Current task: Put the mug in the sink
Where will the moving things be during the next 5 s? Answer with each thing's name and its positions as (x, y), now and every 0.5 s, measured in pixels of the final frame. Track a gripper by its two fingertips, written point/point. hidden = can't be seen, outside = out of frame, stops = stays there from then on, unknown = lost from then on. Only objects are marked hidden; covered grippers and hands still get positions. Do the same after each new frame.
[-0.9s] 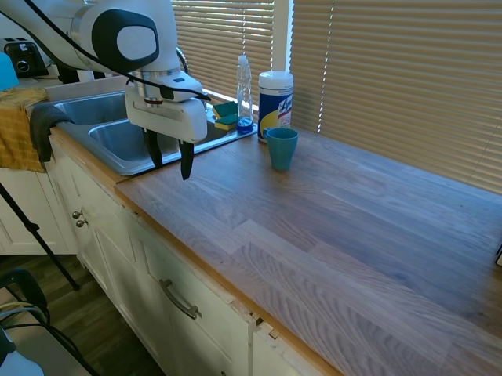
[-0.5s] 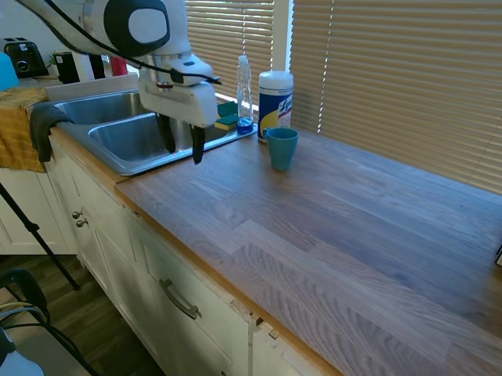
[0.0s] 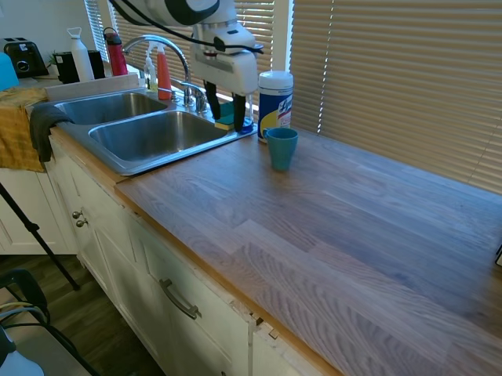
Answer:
teal mug: (281, 149) (281, 149) (281, 149) (281, 149) (281, 149) (279, 147) (259, 128) (214, 111) (182, 118) (176, 137) (177, 152)
gripper: (241, 128)/(221, 118) (286, 124)/(271, 113) (298, 147)/(285, 136) (296, 163)/(284, 152) (292, 165)/(285, 158) (288, 161)/(286, 158) (278, 142)/(277, 142) (220, 115)/(220, 114) (186, 126)/(186, 126) (184, 148)/(183, 148) (187, 161)/(186, 161)

